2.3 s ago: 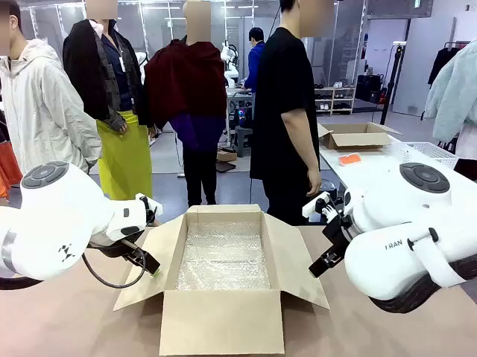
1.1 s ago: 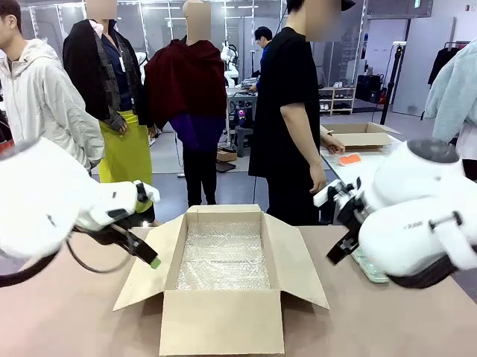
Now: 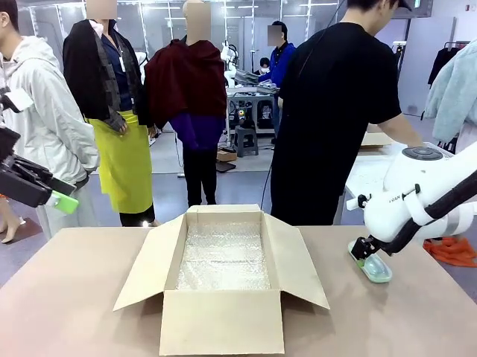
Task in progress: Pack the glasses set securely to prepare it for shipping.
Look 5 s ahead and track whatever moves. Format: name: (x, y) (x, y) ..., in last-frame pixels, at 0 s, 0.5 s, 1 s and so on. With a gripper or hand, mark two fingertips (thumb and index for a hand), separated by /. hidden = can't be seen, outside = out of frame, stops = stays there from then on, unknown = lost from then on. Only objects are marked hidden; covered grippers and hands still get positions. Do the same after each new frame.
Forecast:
green glasses case: (370, 261) (370, 261) (370, 262) (371, 260) (367, 243) (348, 216) (286, 222) (236, 230) (234, 241) (231, 252) (230, 254)
pink glasses case: hidden hidden (364, 129) (351, 126) (346, 122) (339, 122) hidden hidden hidden hidden hidden
hand on the left: (422, 151)/(430, 155) (405, 143)/(409, 148) (374, 125)/(372, 131) (358, 120)/(355, 125) (353, 120)/(350, 126) (341, 127)/(339, 133) outside outside outside outside outside
robot's right gripper: (388, 256)/(360, 264) (388, 257)/(360, 264) (379, 262)/(354, 266) (373, 264)/(357, 266) (376, 250)/(356, 252) (357, 211)/(343, 217) (275, 207)/(272, 218) (236, 232)/(235, 245) (230, 246)/(227, 259) (230, 239)/(225, 258) (231, 236)/(225, 254)

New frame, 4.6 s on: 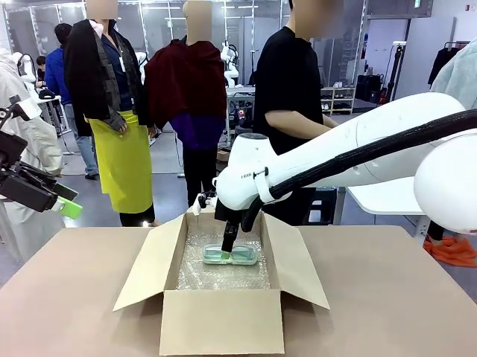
pink glasses case: hidden hidden hidden hidden (341, 165) hidden hidden (356, 181) (366, 221) (373, 263) (373, 263)
hand on the left: outside outside outside outside (344, 164)/(343, 173) outside outside (360, 179)/(367, 185) (364, 215)/(373, 226) (372, 256)/(379, 271) (354, 211)/(362, 222)
hand on the right: outside outside outside outside (357, 160)/(353, 168) outside outside (356, 160)/(356, 167) (354, 159)/(354, 166) (348, 157)/(350, 164) (343, 148)/(345, 155)
robot's right gripper: (230, 238)/(224, 257) (231, 238)/(225, 256) (230, 238)/(224, 257) (231, 237)/(224, 255) (265, 206)/(250, 222) (324, 205)/(298, 216) (409, 218)/(376, 223) (417, 222)/(384, 227) stops

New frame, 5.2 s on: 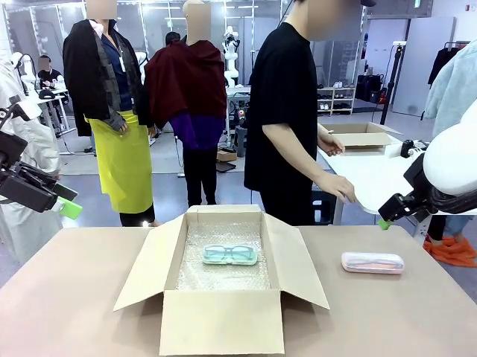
pink glasses case: (373, 263) (373, 263) (373, 263) (373, 263) (373, 263) (373, 263) (373, 263) (373, 263) (372, 262) (372, 253) (371, 239)
clear bubble wrap sheet: (374, 173) (374, 173) (374, 173) (373, 171) (364, 167) (366, 163) (367, 161) (368, 165) (368, 166) (367, 165) (365, 164)
hand on the left: (347, 193)/(355, 202) (359, 189)/(369, 196) (379, 199)/(386, 206) (372, 190)/(370, 196) (348, 164)/(345, 170) (370, 161)/(369, 168) (388, 162)/(389, 170) (387, 175)/(391, 182) (386, 178)/(391, 185) (378, 176)/(381, 183) (363, 170)/(364, 178)
hand on the right: (341, 145)/(344, 151) (344, 150)/(345, 155) outside (352, 156)/(354, 162) (336, 142)/(339, 148) (361, 139)/(367, 141) (384, 142)/(393, 141) (386, 157)/(394, 158) (384, 161)/(391, 163) outside outside
robot's right gripper: (416, 221)/(383, 226) (416, 219)/(384, 227) (400, 201)/(389, 226) (387, 206)/(402, 232) (379, 227)/(389, 252) (372, 240)/(379, 263) (369, 249)/(376, 271) (366, 255)/(373, 276) (367, 260)/(372, 275) (368, 258)/(373, 272) (369, 233)/(372, 247)

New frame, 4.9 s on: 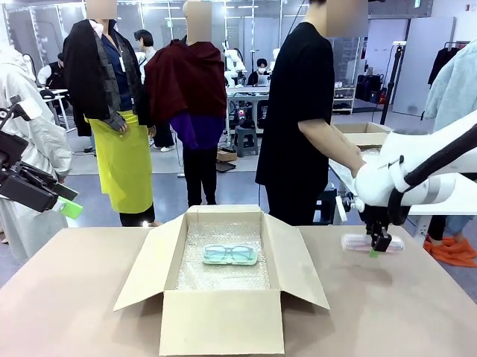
pink glasses case: (373, 243) (363, 220) (325, 224) (279, 235) (233, 245) (232, 261) (232, 272) (233, 281) stops
clear bubble wrap sheet: (365, 164) (362, 165) (361, 165) (361, 165) (361, 165) (376, 144) (394, 118) (403, 95) (377, 90) (349, 94) hidden
hand on the left: (367, 172)/(367, 180) (348, 164)/(351, 171) (354, 168)/(355, 174) (365, 175)/(364, 181) (376, 181)/(373, 187) (388, 144)/(385, 149) (402, 102)/(402, 106) (409, 68)/(411, 71) (385, 65)/(389, 66) (362, 62)/(369, 63) outside
robot's right gripper: (368, 241)/(372, 255) (365, 216)/(367, 230) (310, 210)/(311, 224) (254, 228)/(249, 242) (235, 244)/(229, 258) (232, 265)/(227, 280) (234, 272)/(229, 293) (232, 266)/(227, 288) stops

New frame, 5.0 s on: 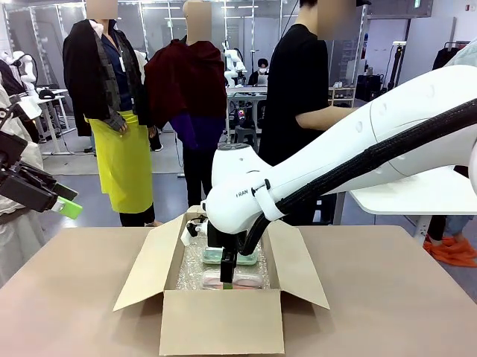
clear bubble wrap sheet: hidden hidden hidden hidden hidden (368, 145) (365, 151) (363, 154) stops
hand on the left: outside outside outside outside outside (378, 150)/(386, 149) (361, 155)/(366, 160) (356, 156)/(362, 160) (352, 154)/(358, 158) (350, 153)/(354, 158) (348, 152)/(351, 158)
hand on the right: outside outside outside outside outside (368, 133)/(378, 130) (367, 136)/(378, 134) outside outside outside (340, 56)/(346, 46)
robot's left gripper: (79, 214)/(76, 198) (89, 195)/(77, 198) (108, 194)/(92, 211) (101, 201)/(93, 230) (101, 207)/(99, 237) (108, 214)/(107, 242) (107, 212)/(106, 241) (110, 233)/(110, 259) (117, 249)/(120, 273) (130, 248)/(134, 271) (141, 253)/(144, 268)
robot's right gripper: (232, 267)/(227, 289) (248, 238)/(240, 259) (295, 218)/(278, 236) (342, 209)/(319, 220) (383, 201)/(351, 207) (416, 200)/(379, 200) (412, 200)/(375, 201) stops

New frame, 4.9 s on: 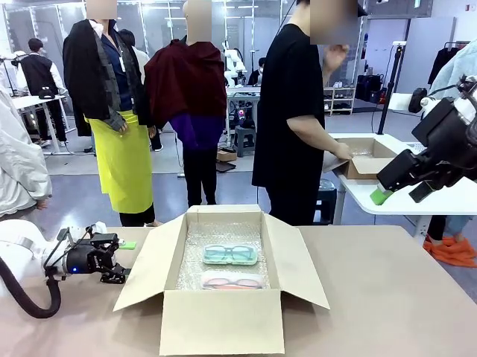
green glasses case: (230, 254) (230, 254) (230, 254) (215, 253) (190, 252) (163, 252) (131, 257) (107, 258) (102, 258) stops
pink glasses case: (233, 281) (233, 281) (233, 281) (217, 280) (190, 278) (160, 278) (120, 285) (90, 286) (85, 286) stops
open cardboard box with bubble lining: (222, 274) (221, 273) (221, 273) (203, 272) (173, 269) (142, 269) (105, 276) (81, 278) (75, 277) stops
hand on the left: (348, 152)/(351, 158) (347, 152)/(351, 158) (347, 152)/(350, 158) (346, 153)/(350, 159) (345, 153)/(350, 159) (344, 154)/(350, 159) (344, 154)/(350, 159) (344, 154)/(350, 159) (338, 156)/(342, 162) (323, 163)/(320, 170) (319, 157)/(313, 165)
hand on the right: (341, 57)/(347, 47) (337, 54)/(342, 45) (332, 51)/(336, 42) (339, 80)/(339, 72) (336, 115)/(340, 112) (333, 143)/(341, 143) (333, 142)/(341, 143) (333, 142)/(341, 143) (341, 141)/(350, 142) (362, 139)/(371, 141) (369, 143)/(377, 145)
robot's left gripper: (137, 249)/(141, 271) (143, 254)/(146, 266) (145, 258)/(145, 259) (143, 256)/(143, 257) (113, 254)/(113, 255) (67, 249)/(67, 250) (26, 251)/(26, 252) outside outside outside outside

